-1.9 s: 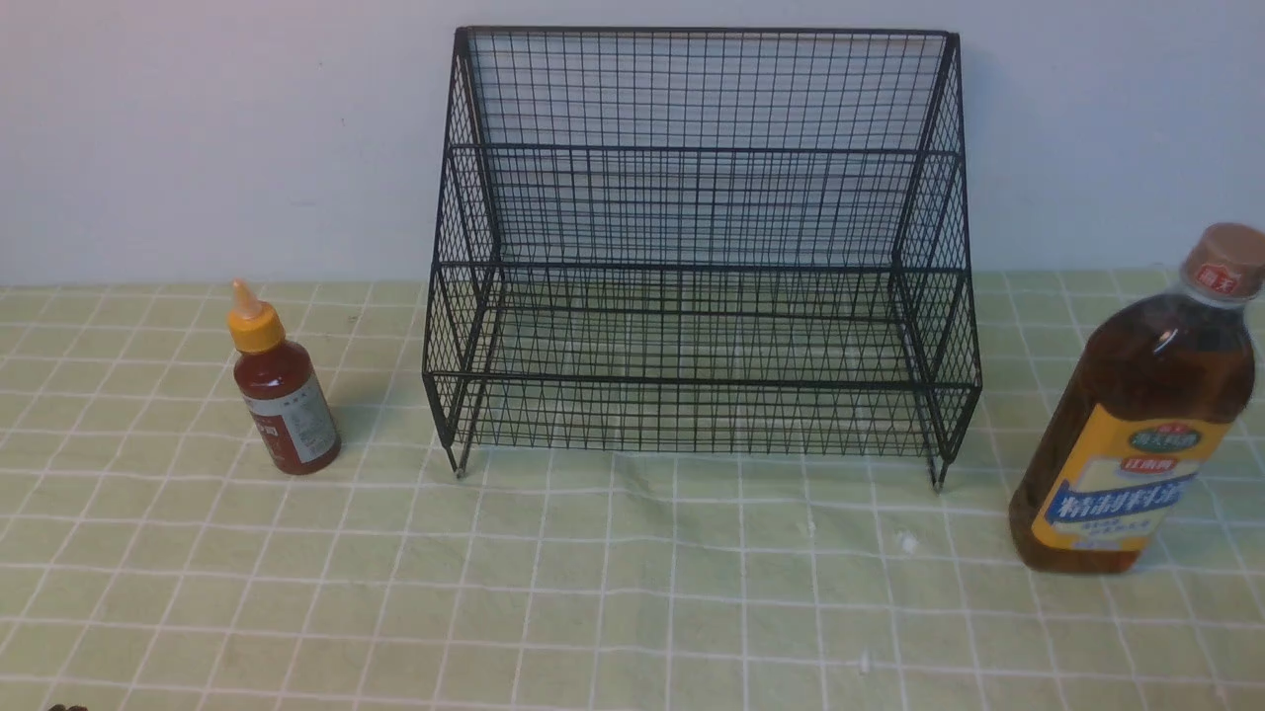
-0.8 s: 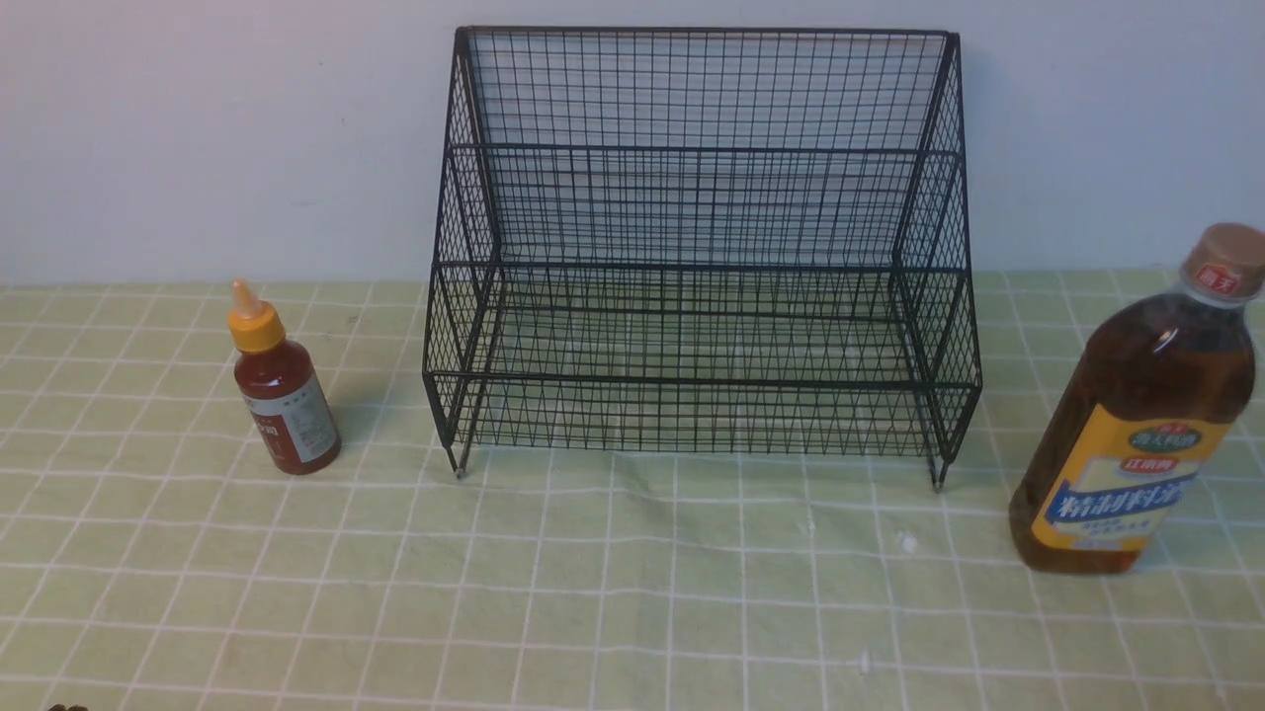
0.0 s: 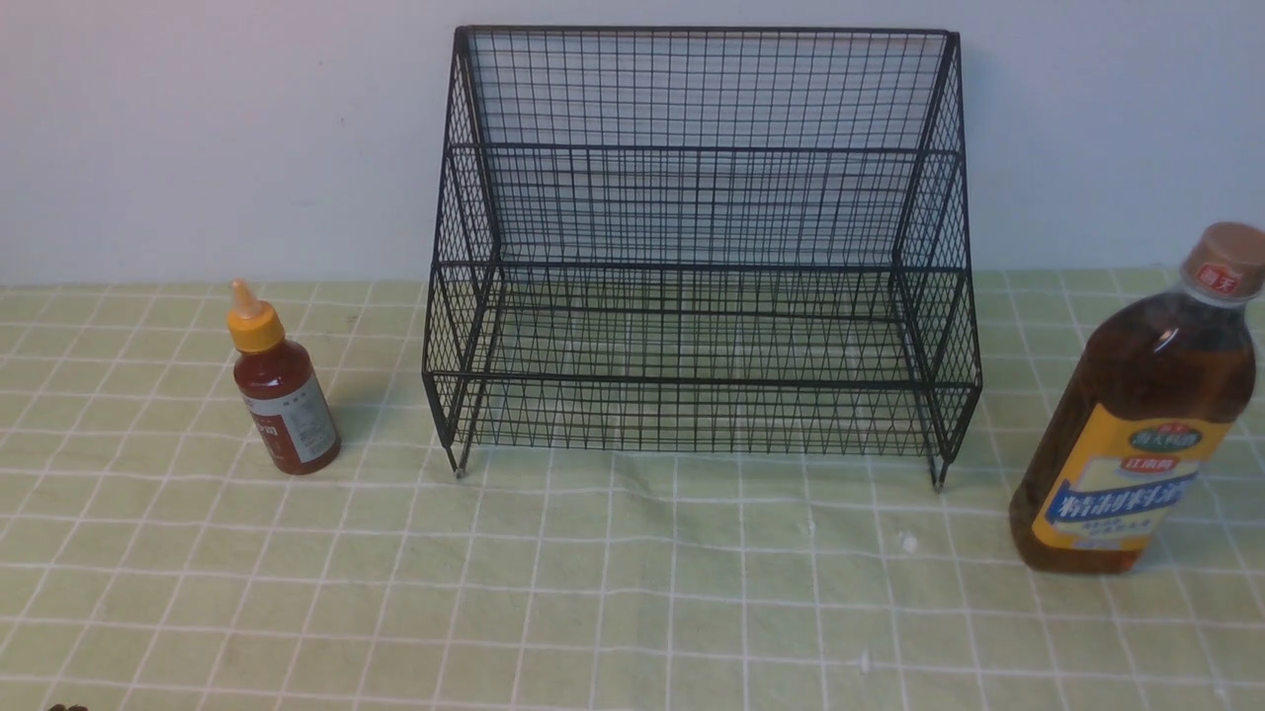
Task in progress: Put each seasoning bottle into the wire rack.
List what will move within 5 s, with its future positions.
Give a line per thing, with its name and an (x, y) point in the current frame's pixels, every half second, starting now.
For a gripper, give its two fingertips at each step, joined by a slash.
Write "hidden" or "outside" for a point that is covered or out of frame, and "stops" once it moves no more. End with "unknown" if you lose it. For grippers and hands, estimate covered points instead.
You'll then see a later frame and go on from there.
large cooking wine bottle with yellow label: (1138, 415) (1138, 415) (1138, 415) (1138, 415) (1162, 431) (1156, 178) (1030, 97) (930, 64) (902, 101) (923, 142) (890, 203)
robot's right gripper: outside outside (1208, 251)/outside (1162, 289)/(1263, 294) (1212, 293)/outside outside outside outside outside outside (886, 54)/(935, 53)

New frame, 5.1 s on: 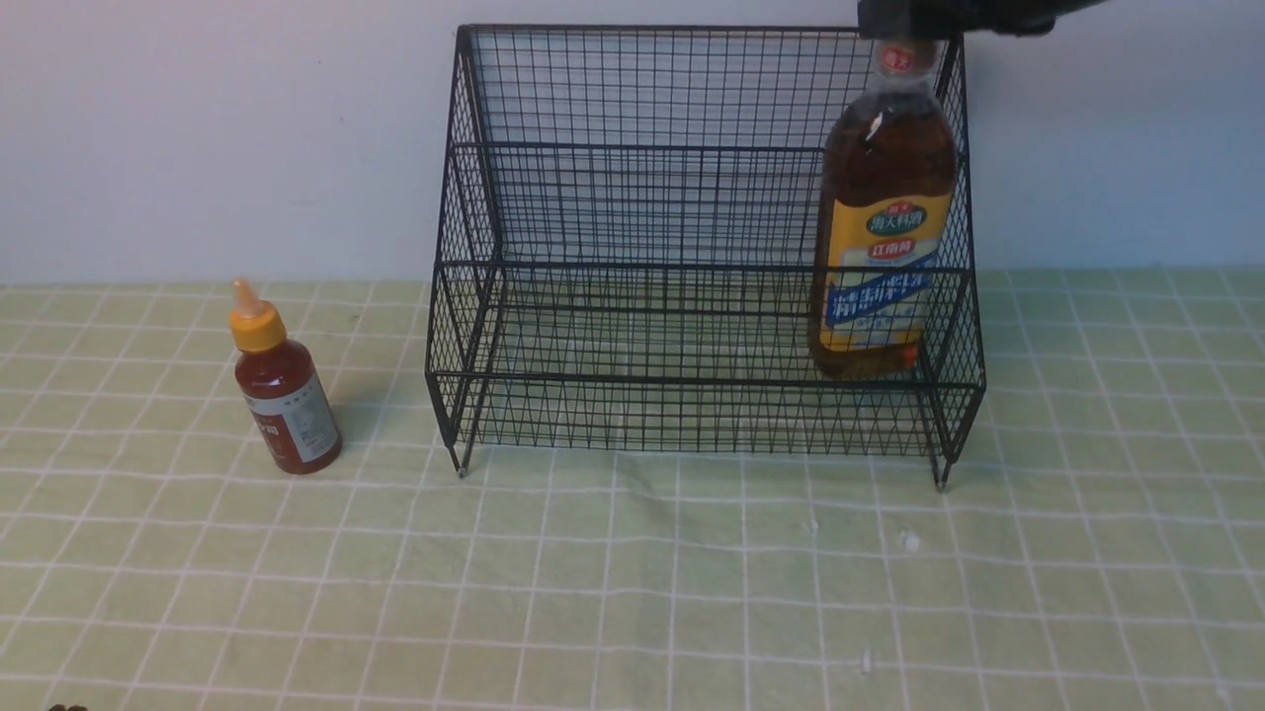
robot's right gripper: (872, 24)/(928, 24) outside outside outside outside outside outside outside stops

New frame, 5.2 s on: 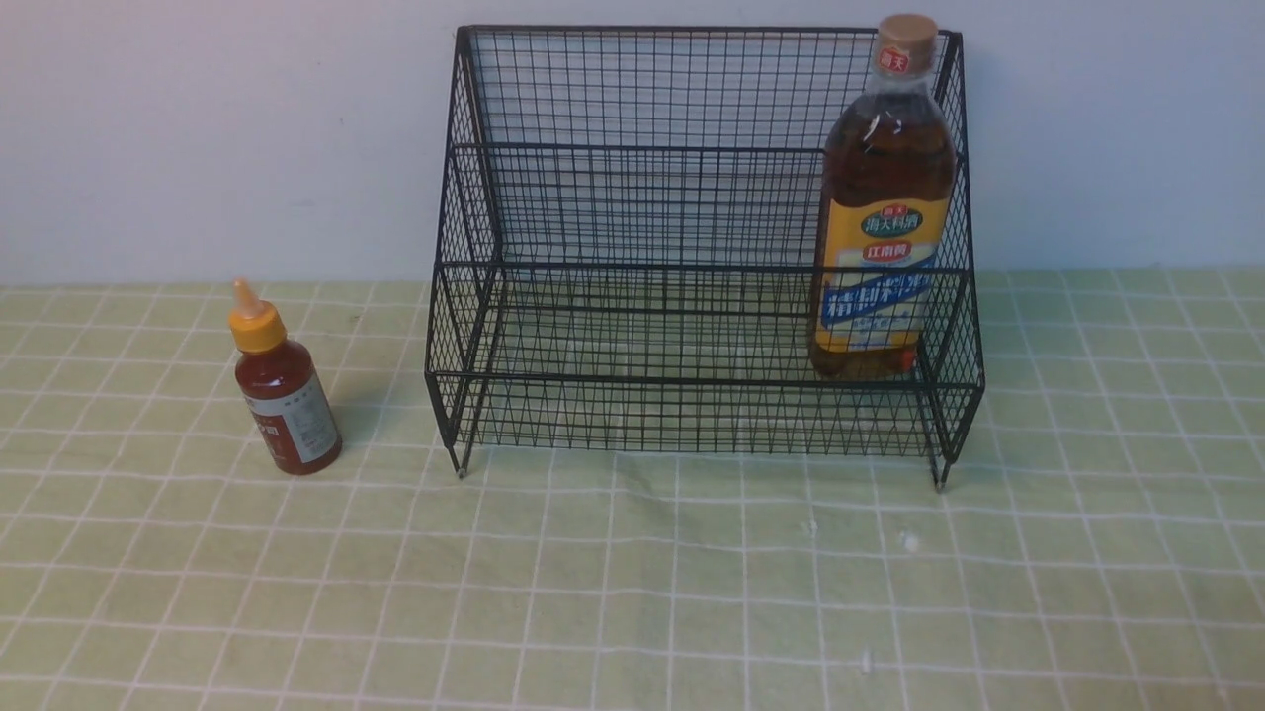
small red sauce bottle with orange cap: (285, 391) (285, 391) (285, 391) (283, 377) (279, 344) (360, 196) (508, 280) (516, 350) stops
robot's left gripper: outside (36, 286)/(99, 291) (170, 232)/(261, 227) (243, 281)/(314, 278) (263, 231)/(302, 235) (325, 14)/(369, 21) (501, 131)/(537, 139) (511, 233)/(544, 241) (477, 194)/(531, 208) (205, 341)/(206, 341) (67, 420)/(69, 420)

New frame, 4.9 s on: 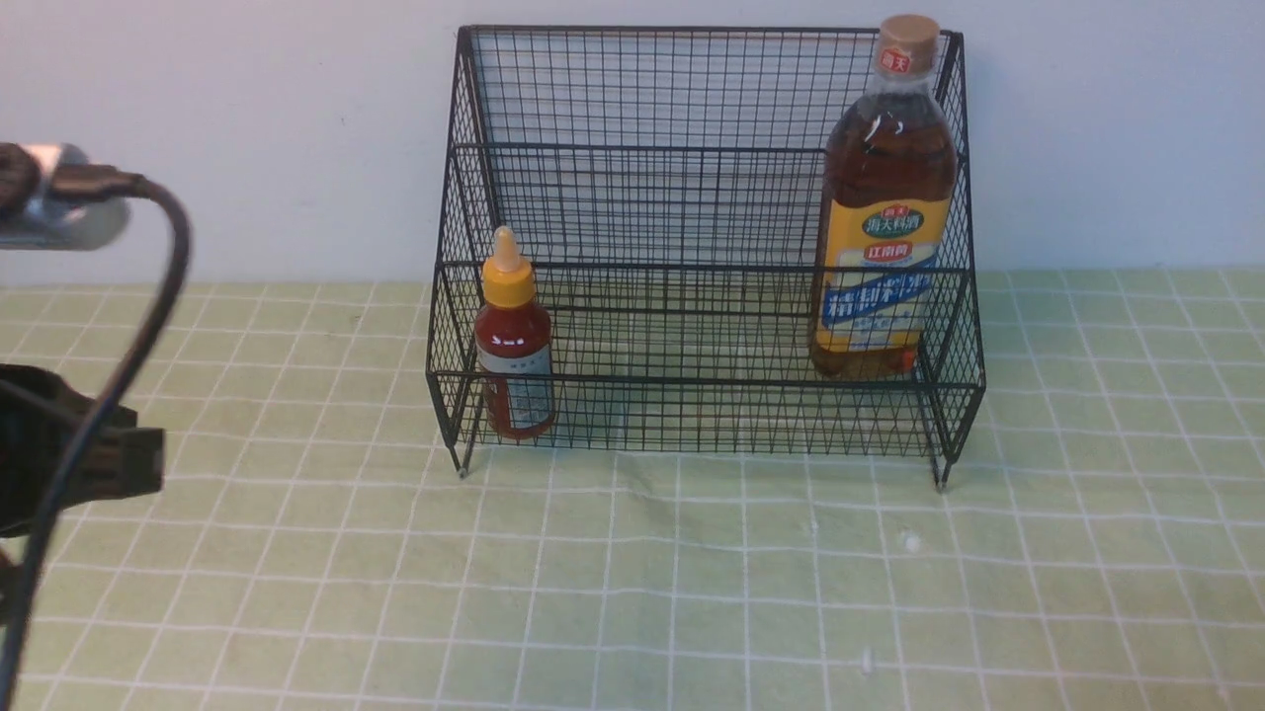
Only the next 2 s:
robot's left gripper: (132, 437)/(133, 437) outside outside outside outside

